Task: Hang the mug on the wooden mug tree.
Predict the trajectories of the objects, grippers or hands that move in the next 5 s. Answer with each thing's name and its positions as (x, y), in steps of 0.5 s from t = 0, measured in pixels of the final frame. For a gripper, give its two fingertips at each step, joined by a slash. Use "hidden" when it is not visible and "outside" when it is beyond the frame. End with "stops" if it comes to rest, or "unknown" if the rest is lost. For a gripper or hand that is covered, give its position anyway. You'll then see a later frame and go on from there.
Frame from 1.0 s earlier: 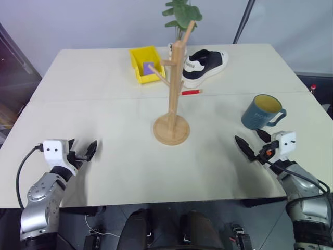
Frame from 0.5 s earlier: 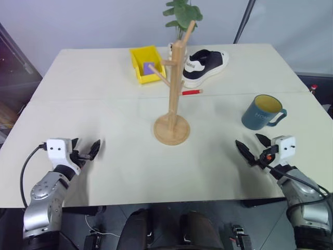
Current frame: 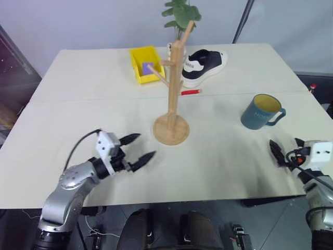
teal mug with yellow interior: (262, 112) (262, 112) (251, 115) (237, 118) (223, 121) (208, 116) (199, 114) (190, 111) (189, 110) (192, 109) (188, 113)
left gripper: (141, 134)/(156, 151) (163, 136)/(176, 159) (159, 135)/(171, 158) (154, 134)/(167, 155) (149, 132)/(162, 152) (145, 125)/(159, 145) (143, 119)/(158, 139) (142, 113)/(157, 133) (134, 114)/(149, 131) stops
right gripper: (270, 140)/(295, 138) (274, 126)/(300, 126) (263, 121)/(281, 120) (249, 115)/(259, 113) (236, 109)/(237, 106) (220, 102)/(224, 93) (211, 100)/(218, 84) (202, 99)/(211, 75) (213, 102)/(228, 81) (206, 95)/(219, 70) (197, 95)/(207, 67)

